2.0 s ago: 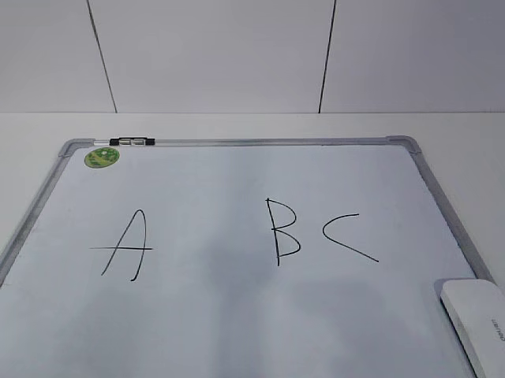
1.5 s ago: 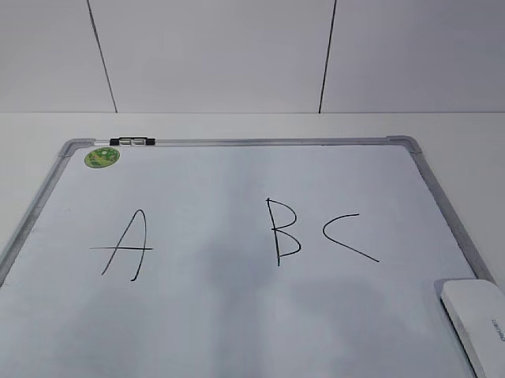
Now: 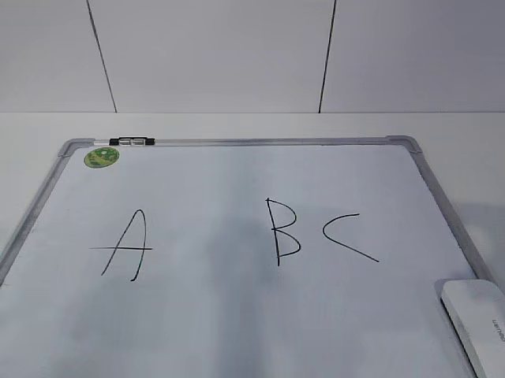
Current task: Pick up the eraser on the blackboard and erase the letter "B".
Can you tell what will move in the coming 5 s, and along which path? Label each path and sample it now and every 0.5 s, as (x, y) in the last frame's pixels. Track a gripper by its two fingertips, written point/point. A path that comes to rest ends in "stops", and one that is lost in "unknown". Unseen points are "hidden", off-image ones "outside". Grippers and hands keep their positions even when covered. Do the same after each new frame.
left gripper: outside outside outside (13, 231)/(19, 231) (13, 238)/(19, 239) (9, 241)/(20, 242) (4, 242)/(22, 244) (0, 243)/(24, 245) (0, 229)/(23, 233) (0, 232)/(24, 235) (13, 238)/(21, 239)

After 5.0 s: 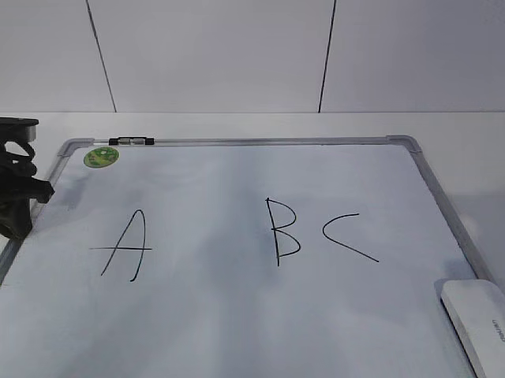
white eraser: (483, 334) (483, 334) (483, 334) (483, 334) (483, 334) (483, 334) (483, 334) (483, 334) (483, 334) (483, 309) (431, 285)
right gripper: outside outside outside (494, 353)/(503, 343) (481, 350)/(503, 341) (463, 342)/(503, 332) (462, 343)/(503, 333) (462, 350)/(503, 340) (462, 353)/(503, 341) (458, 318)/(503, 307) (401, 289)/(457, 278)

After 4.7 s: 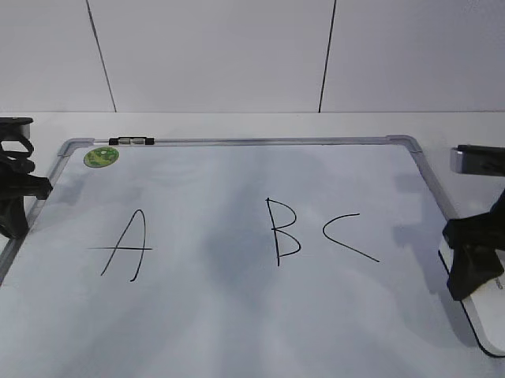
white eraser: (484, 296) (389, 276) (327, 274) (302, 266) (286, 242) (282, 220) (282, 216) (267, 220) (255, 221) (282, 202) (242, 221)
left gripper: (12, 238)/(20, 239) (12, 238)/(20, 239) (12, 239)/(20, 240) (11, 240)/(19, 241) (11, 240)/(18, 241) (11, 240)/(19, 241) (7, 244)/(14, 245) (1, 250)/(8, 251) stops
right gripper: (456, 300)/(503, 290) (357, 280)/(419, 268) (294, 279)/(357, 266) (271, 272)/(327, 257) (256, 248)/(309, 233) (253, 224)/(304, 213) (253, 220)/(303, 207) (238, 226)/(288, 210) (226, 226)/(276, 212) (254, 204)/(303, 196) (213, 226)/(265, 211)

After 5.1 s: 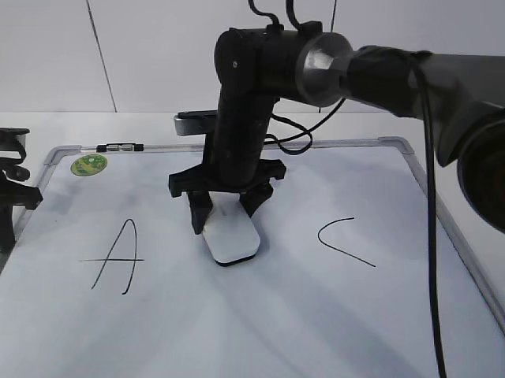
white eraser: (227, 228) (248, 196) (269, 163) (337, 160) (419, 180) (456, 198) (458, 218) (454, 224) (451, 221) (448, 218) (446, 216)
gray-framed whiteboard: (237, 272) (237, 272) (237, 272) (238, 271) (244, 269) (254, 271) stops
left gripper: (0, 250)/(7, 251) (0, 250)/(7, 251) (0, 250)/(7, 251) (3, 246)/(10, 247) (11, 240)/(19, 242) (22, 239)/(32, 240) stops
right gripper: (197, 234)/(250, 217) (219, 199)/(271, 187) (241, 164)/(292, 157) (308, 160)/(362, 155) (387, 179)/(447, 175) (424, 200)/(485, 194) (427, 221)/(487, 216) (424, 227)/(483, 223) (422, 223)/(480, 220) (420, 219)/(477, 217) (420, 213)/(475, 212)

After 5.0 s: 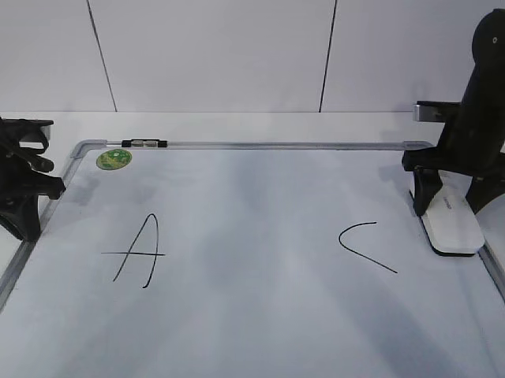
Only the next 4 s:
left gripper: (22, 240)/(32, 242) (22, 239)/(32, 240) (17, 205)/(36, 207) (1, 156)/(28, 156) outside outside outside outside outside
right gripper: (419, 216)/(474, 214) (432, 185)/(484, 186) (462, 118)/(498, 120) outside outside outside outside outside outside

